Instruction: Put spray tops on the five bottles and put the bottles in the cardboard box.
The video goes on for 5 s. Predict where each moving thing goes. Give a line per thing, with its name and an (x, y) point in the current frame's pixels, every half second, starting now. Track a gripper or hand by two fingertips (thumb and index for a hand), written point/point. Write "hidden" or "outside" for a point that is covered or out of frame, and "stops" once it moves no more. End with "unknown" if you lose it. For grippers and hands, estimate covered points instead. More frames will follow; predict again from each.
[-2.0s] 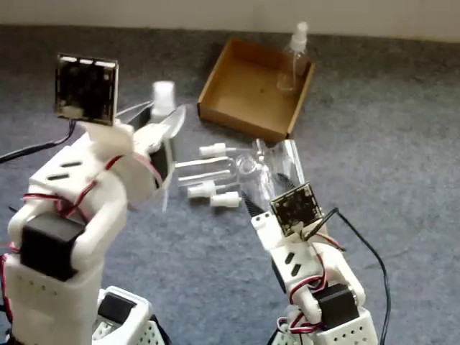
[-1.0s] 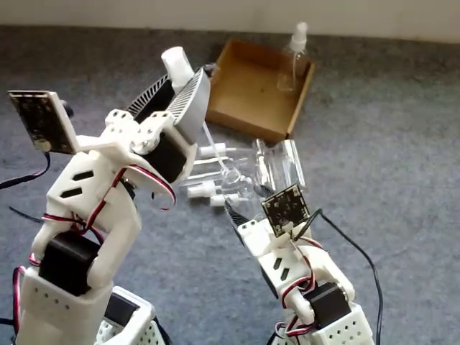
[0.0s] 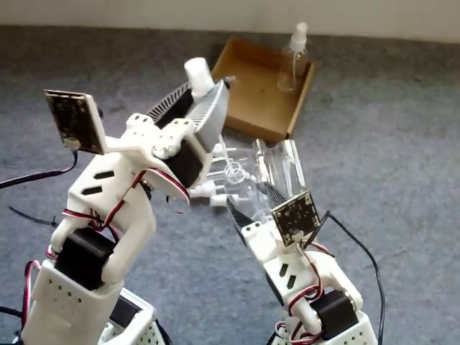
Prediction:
white spray top: (203, 88) (225, 110) (242, 129) (239, 135) (241, 140) (274, 124) (299, 89) (277, 43) (275, 23) (265, 14) (251, 20)
clear plastic bottle: (249, 195) (254, 186) (258, 179) (258, 179) (261, 178) (276, 167) (294, 137) (291, 89) (277, 66) (263, 52) (251, 55)
left gripper: (199, 80)/(224, 80) (220, 103)/(245, 105) (236, 123)/(261, 126) (232, 127)/(258, 132) (225, 135)/(255, 141) (223, 136)/(256, 148) (151, 146)/(185, 148) (124, 187)/(152, 185) (126, 190)/(152, 188) (132, 192)/(158, 191) (132, 192)/(158, 191)
right gripper: (228, 198)/(264, 183) (232, 192)/(269, 173) (236, 188)/(273, 166) (235, 188)/(272, 164) (236, 187)/(273, 162) (252, 168)/(291, 155) (272, 136)/(315, 134) (272, 89)/(316, 75) (254, 57)/(295, 56) (246, 42)/(282, 42) (234, 46)/(268, 46)
human hand: outside outside outside outside outside outside outside outside outside (374, 344)/(367, 336) (317, 333)/(352, 338)

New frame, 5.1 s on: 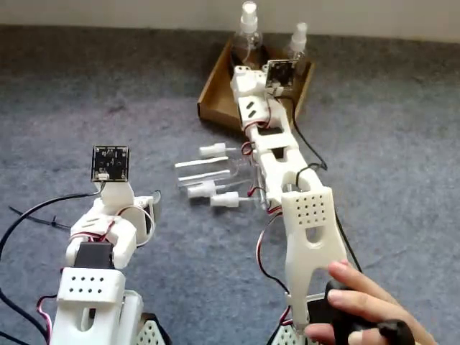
white spray top: (249, 22) (249, 29) (255, 23) (256, 28) (256, 34) (257, 38) (257, 38) (257, 38) (257, 38) hidden hidden
clear plastic bottle: (248, 56) (247, 61) (252, 55) (252, 59) (252, 63) (252, 66) (252, 66) (252, 66) (252, 66) hidden hidden
right gripper: (231, 47)/(265, 47) (231, 52)/(264, 52) (234, 46)/(267, 47) (234, 48)/(268, 48) (234, 50)/(269, 49) (233, 50)/(270, 48) (232, 41)/(274, 39) (230, 32)/(278, 30) (230, 30)/(279, 29) (231, 19)/(283, 17) outside
human hand: (305, 331)/(349, 339) (305, 330)/(339, 316) (302, 333)/(340, 311) (299, 334)/(337, 313) (297, 336)/(334, 315) (295, 337)/(329, 315) (295, 337)/(320, 310) (296, 336)/(311, 304) (308, 337)/(323, 305) (385, 343)/(381, 328) outside

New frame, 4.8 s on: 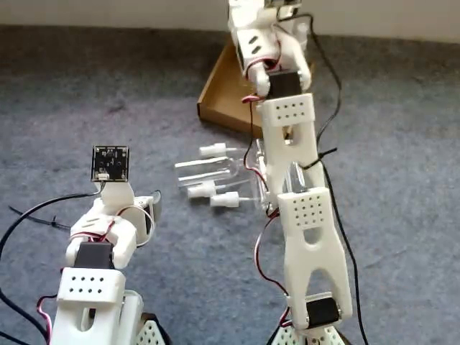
clear plastic bottle: (290, 174) (290, 174) (290, 174) (290, 174) (290, 174) (298, 175) (314, 181) (333, 193) (342, 199) (344, 195) (345, 196)
right gripper: outside (255, 5)/(323, 1) (305, 45)/(367, 37) (287, 103)/(335, 98) (274, 156)/(310, 153) (283, 178)/(317, 174) (309, 194)/(326, 172) (340, 208)/(336, 175) (356, 210)/(345, 179) (355, 166)/(370, 142) (327, 158)/(369, 165)

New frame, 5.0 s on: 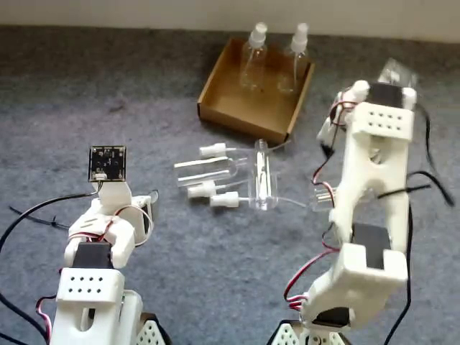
clear plastic bottle: (345, 196) (345, 197) (344, 193) (336, 188) (331, 132) (313, 219) (330, 224) (336, 226) (336, 226) (321, 204) (277, 179)
white spray top: (230, 200) (230, 200) (230, 200) (230, 200) (230, 200) (230, 200) (230, 200) (229, 199) (194, 194) (150, 182) (131, 151)
left gripper: (129, 192)/(156, 191) (129, 192)/(156, 191) (129, 192)/(156, 191) (129, 192)/(156, 191) (125, 192)/(152, 193) (146, 187)/(172, 196) (200, 187)/(212, 210) (221, 189)/(225, 210) (181, 188)/(186, 205) (131, 176)/(138, 196) (106, 146)/(114, 168)
right gripper: (327, 158)/(369, 165) (323, 182)/(356, 203) (318, 193)/(352, 206) (310, 198)/(348, 202) (314, 162)/(352, 160) (299, 248)/(338, 239) (311, 253)/(350, 247) (316, 255)/(355, 250) (316, 255)/(355, 250) (305, 233)/(342, 219) (274, 207)/(302, 178)

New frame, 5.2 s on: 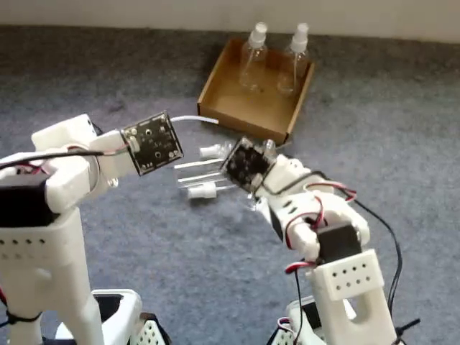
clear plastic bottle: (255, 172) (273, 187) (264, 192) (270, 196) (272, 196) (272, 195) (267, 195) (257, 196) hidden hidden hidden
white spray top: (126, 134) (129, 147) (151, 163) (153, 163) (150, 161) (147, 160) (149, 160) (167, 165) hidden hidden hidden
left gripper: (99, 129)/(108, 153) (103, 137)/(108, 161) (132, 150)/(133, 174) (131, 149)/(132, 173) (128, 148)/(129, 172) (124, 147)/(126, 171) (126, 146)/(128, 171) (157, 151)/(157, 175) (205, 157)/(202, 180) (217, 155)/(213, 178) (227, 151)/(222, 174)
right gripper: (257, 199)/(281, 164) (280, 209)/(305, 171) (272, 213)/(297, 177) (276, 215)/(299, 177) (277, 215)/(300, 177) (277, 215)/(301, 177) (273, 214)/(297, 177) (262, 216)/(284, 179) stops

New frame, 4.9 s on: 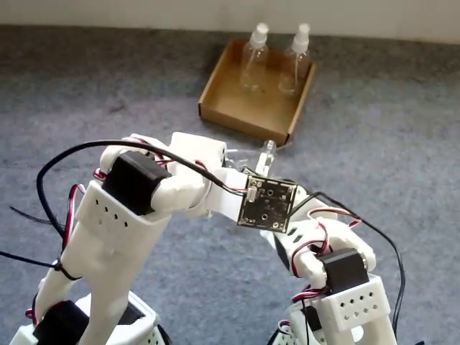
clear plastic bottle: hidden hidden hidden hidden hidden (283, 183) (264, 186) (260, 190) stops
white spray top: hidden hidden hidden hidden hidden (296, 143) (269, 153) (264, 159) (262, 161) stops
left gripper: (225, 152)/(221, 175) (234, 148)/(229, 172) (239, 149)/(233, 173) (248, 146)/(239, 180) (237, 115)/(238, 157) (194, 94)/(228, 101) (214, 93)/(254, 105) (221, 83)/(263, 98) (234, 96)/(275, 115) (239, 110)/(278, 130) (221, 110)/(260, 130)
right gripper: (260, 216)/(283, 180) (257, 216)/(282, 180) (242, 215)/(272, 188) (238, 215)/(270, 192) (244, 203)/(281, 187) (256, 172)/(300, 179) (242, 181)/(286, 180) (239, 187)/(280, 181) (238, 192)/(277, 183) (237, 196)/(277, 184) (238, 194)/(281, 183)

